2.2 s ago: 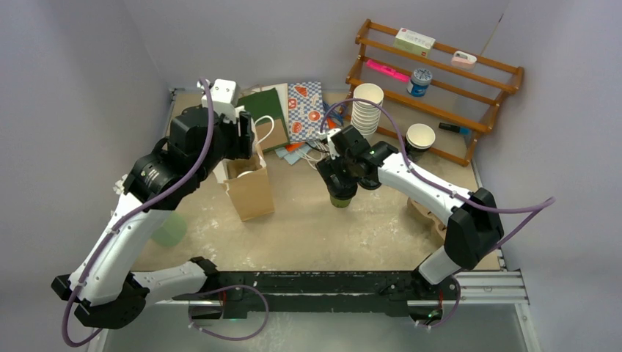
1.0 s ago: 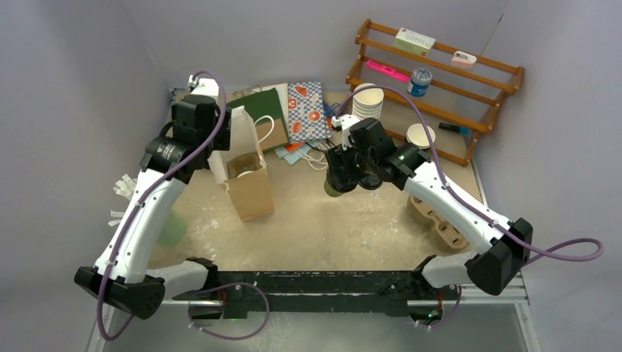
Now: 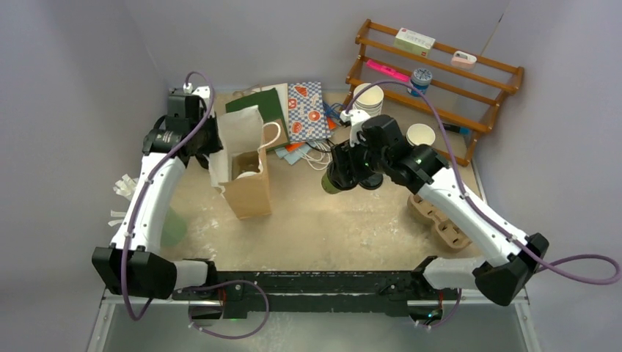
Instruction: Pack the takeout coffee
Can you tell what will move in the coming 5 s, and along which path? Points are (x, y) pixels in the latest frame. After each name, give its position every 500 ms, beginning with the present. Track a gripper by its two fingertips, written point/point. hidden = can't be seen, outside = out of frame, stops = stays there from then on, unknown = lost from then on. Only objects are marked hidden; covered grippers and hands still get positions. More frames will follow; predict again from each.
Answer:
brown paper bag: (242, 164) (261, 163) (272, 180) (274, 185) (275, 189) (275, 189) (275, 188) (282, 186) (292, 188) (295, 194) (294, 196)
green cup with black lid: (336, 179) (354, 165) (369, 157) (361, 155) (356, 155) (357, 157) (359, 175) (362, 185) (357, 156) (325, 138) (294, 147)
cup with white lid: (249, 182) (258, 179) (282, 200) (282, 206) (281, 210) (281, 210) (280, 209) (288, 205) (300, 205) (304, 209) (302, 210)
robot's left gripper: (220, 144)/(221, 144) (245, 140)/(246, 140) (264, 152)/(264, 153) (265, 164)/(268, 163) (241, 126)/(263, 131) (273, 124)/(284, 149) (289, 135)/(291, 144) (277, 134)/(277, 135) (272, 145)/(273, 145) (271, 152)/(274, 153) (259, 153)/(268, 157)
robot's right gripper: (334, 175)/(354, 163) (355, 165)/(378, 153) (374, 158)/(399, 146) (362, 152)/(387, 140) (357, 154)/(381, 142) (357, 155)/(381, 143) (359, 176)/(381, 165) (357, 188)/(380, 178) (366, 150)/(392, 139) (332, 134)/(352, 119) (296, 147)/(312, 132)

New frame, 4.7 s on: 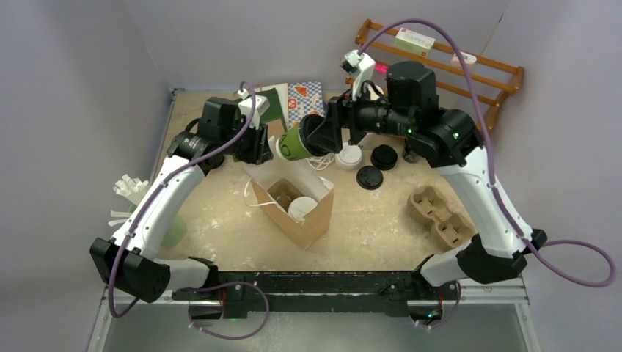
green cup with black lid: (301, 141) (288, 153) (274, 171) hidden hidden hidden hidden hidden hidden hidden hidden
robot's right gripper: (310, 136)/(327, 122) (292, 156)/(309, 139) (274, 162)/(292, 144) (274, 196)/(292, 175) (271, 193)/(289, 173) (276, 190)/(294, 171) (280, 190)/(298, 171) (279, 189)/(297, 171) (282, 186)/(299, 169) stops

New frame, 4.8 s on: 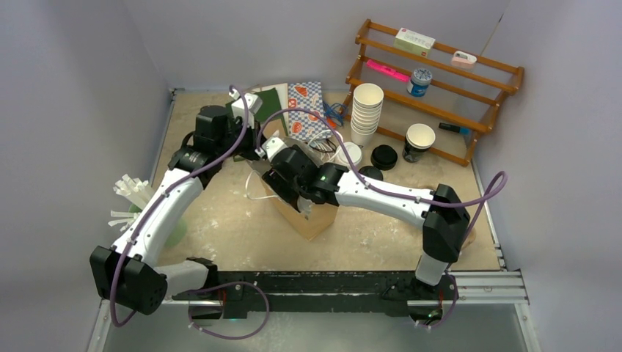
robot's left gripper: (272, 145)/(273, 145) (268, 145)/(269, 145) (259, 140)/(264, 141) stops

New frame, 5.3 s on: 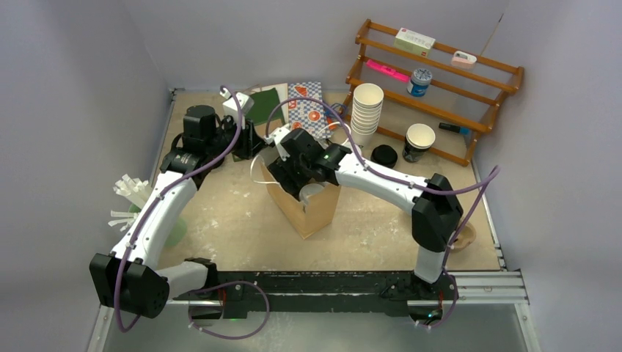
brown paper bag: (302, 184) (302, 183) (302, 181) (299, 175) (290, 172) (282, 173) (279, 176) (279, 176) (279, 176) (276, 177) (274, 179)
green cup with black lid: hidden hidden (283, 167) (288, 141) (309, 114) (336, 135) (336, 186) (336, 190) stops
cup with white lid: (312, 196) (312, 195) (311, 194) (310, 189) (302, 185) (296, 186) (295, 188) stops
robot's left gripper: (263, 141)/(267, 143) (265, 141)/(266, 141) (263, 139)/(264, 140) (261, 138)/(262, 139) (252, 137)/(253, 137) (241, 144)/(242, 144) (240, 148)/(241, 148) (241, 148)/(242, 148) (241, 148)/(242, 149) (234, 151)/(235, 152) (230, 154)/(231, 154)
robot's right gripper: (286, 185)/(304, 167) (287, 181)/(296, 173) (287, 166)/(297, 159) (287, 143)/(299, 136) (319, 100)/(333, 94) (346, 149)/(360, 149) (339, 186)/(350, 187) (338, 188)/(350, 188) (338, 187)/(363, 187) (325, 178)/(351, 171) (326, 182)/(351, 172)

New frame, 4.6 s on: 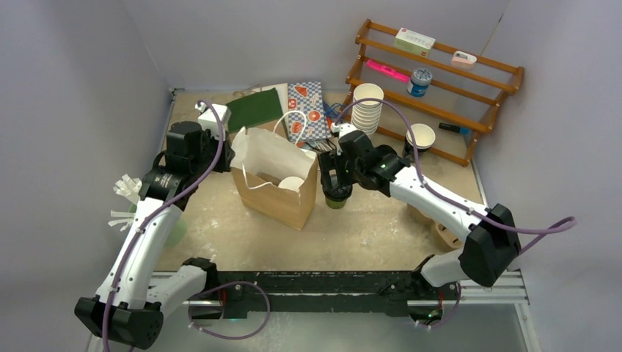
robot's right gripper: (323, 180)/(349, 172) (326, 184)/(352, 174) (324, 188)/(349, 177) (324, 189)/(348, 178) (328, 188)/(350, 179) (329, 189)/(352, 181) stops

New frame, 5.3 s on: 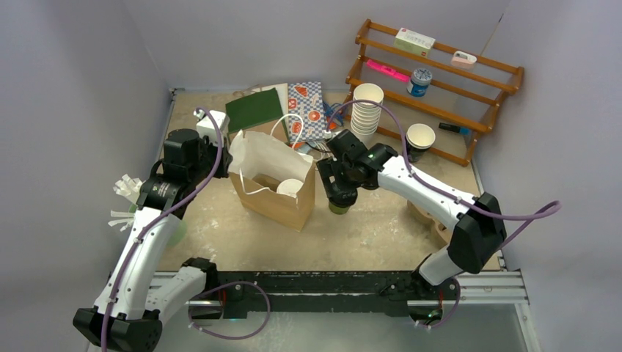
brown paper bag: (274, 180) (274, 180) (274, 180) (274, 180) (274, 180) (274, 180) (274, 180) (277, 180) (296, 182) (317, 196) (329, 199)
green cup with black lid: (340, 198) (340, 198) (340, 198) (340, 198) (339, 148) (336, 121) (293, 144) (277, 165) (292, 172) (328, 173) hidden
cup with white lid: (290, 191) (290, 191) (290, 191) (290, 191) (290, 191) (290, 191) (290, 191) (291, 191) (303, 197) (318, 206) (338, 209)
robot's left gripper: (231, 157)/(232, 157) (231, 157)/(232, 157) (231, 157)/(232, 157) (231, 157)/(232, 157) (230, 158)/(236, 160) (226, 147)/(240, 152) (229, 147)/(243, 152) (241, 149)/(242, 149) (273, 154)/(273, 154) (317, 159)/(318, 159) (318, 155)/(319, 155)
robot's right gripper: (329, 192)/(354, 183) (329, 189)/(354, 180) (330, 193)/(353, 184) (331, 193)/(353, 185) (332, 144)/(357, 136) (342, 121)/(368, 109) (289, 148)/(309, 131) (275, 165)/(296, 147) (291, 174)/(311, 156) (334, 171)/(357, 152) (339, 177)/(362, 157)

